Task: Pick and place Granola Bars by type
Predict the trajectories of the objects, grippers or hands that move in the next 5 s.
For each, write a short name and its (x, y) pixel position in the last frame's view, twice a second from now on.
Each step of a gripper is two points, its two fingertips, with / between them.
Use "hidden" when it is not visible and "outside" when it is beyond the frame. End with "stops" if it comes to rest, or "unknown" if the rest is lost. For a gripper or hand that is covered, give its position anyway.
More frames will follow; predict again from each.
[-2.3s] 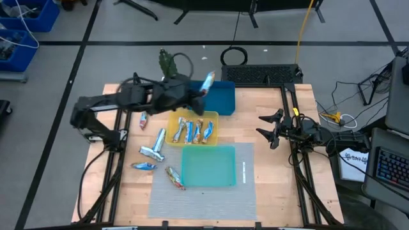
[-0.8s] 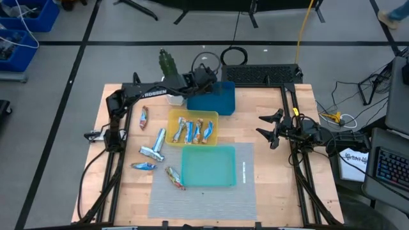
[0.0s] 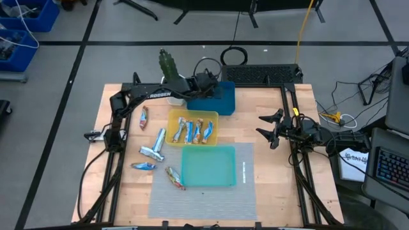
left gripper: (203, 86)/(208, 88) (201, 90)/(206, 92) (198, 94)/(203, 96) (196, 98)/(202, 99) (195, 100)/(201, 102) (194, 99)/(202, 102) (194, 95)/(204, 99) (194, 89)/(204, 93) (189, 84)/(199, 90) (180, 82)/(190, 89) (164, 88)/(173, 95)

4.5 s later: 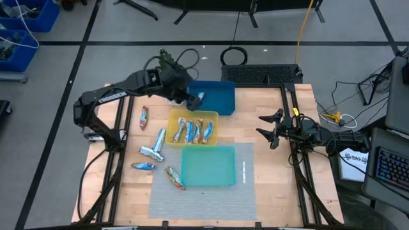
left gripper: (180, 82)/(190, 89) (164, 88)/(173, 95) (151, 98)/(162, 103) (144, 106)/(156, 109) (141, 111)/(153, 112) (140, 114)/(151, 116) (139, 117)/(150, 118) (139, 118)/(149, 119) stops

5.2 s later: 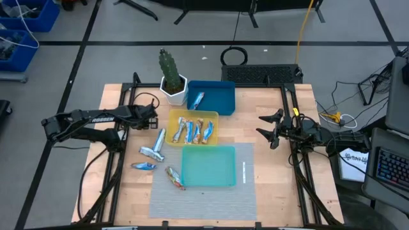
red and silver granola bar: hidden hidden hidden (176, 95) (191, 91) (206, 84) (210, 78) hidden hidden hidden (207, 99)
left gripper: (141, 119)/(146, 120) (146, 113)/(151, 114) (157, 107)/(162, 108) (169, 100)/(173, 103) (187, 93)/(191, 96) (202, 86)/(207, 88) (206, 82)/(211, 83) (206, 88)/(211, 89) (205, 95)/(211, 96) (204, 100)/(210, 100) (203, 99)/(212, 100)

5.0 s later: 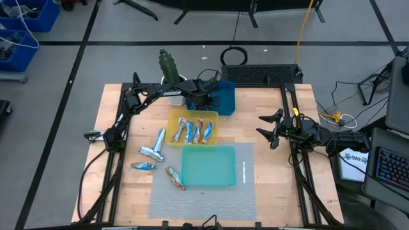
left gripper: (203, 99)/(212, 100) (203, 96)/(213, 96) (203, 88)/(213, 89) (201, 78)/(211, 82) (188, 79)/(197, 86) (183, 100)/(187, 108) (181, 132)/(177, 142) (174, 154)/(166, 163) (174, 162)/(166, 171) (174, 170)/(166, 178) (176, 172)/(168, 180)

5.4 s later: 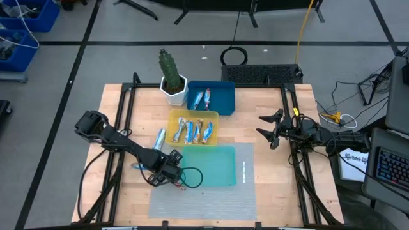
red and silver granola bar: (175, 178) (175, 179) (171, 178) (163, 169) (171, 150) (178, 122) (190, 95) (201, 71) hidden hidden hidden
left gripper: (178, 174)/(169, 181) (175, 176)/(171, 180) (171, 174)/(168, 179) (163, 165)/(160, 170) (168, 146)/(166, 151) (173, 120)/(174, 125) (185, 97)/(189, 101) (196, 73)/(201, 77) (206, 78)/(211, 80) (211, 86)/(216, 87) (212, 93)/(217, 95)

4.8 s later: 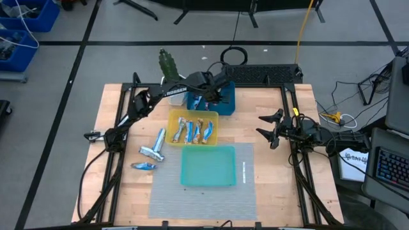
left gripper: (213, 91)/(218, 92) (212, 96)/(217, 97) (212, 98)/(217, 100) (210, 98)/(218, 100) (209, 96)/(218, 98) (207, 85)/(217, 87) (203, 74)/(214, 77) (187, 71)/(197, 78) (167, 80)/(176, 88) (153, 95)/(163, 102) (151, 106)/(160, 113)

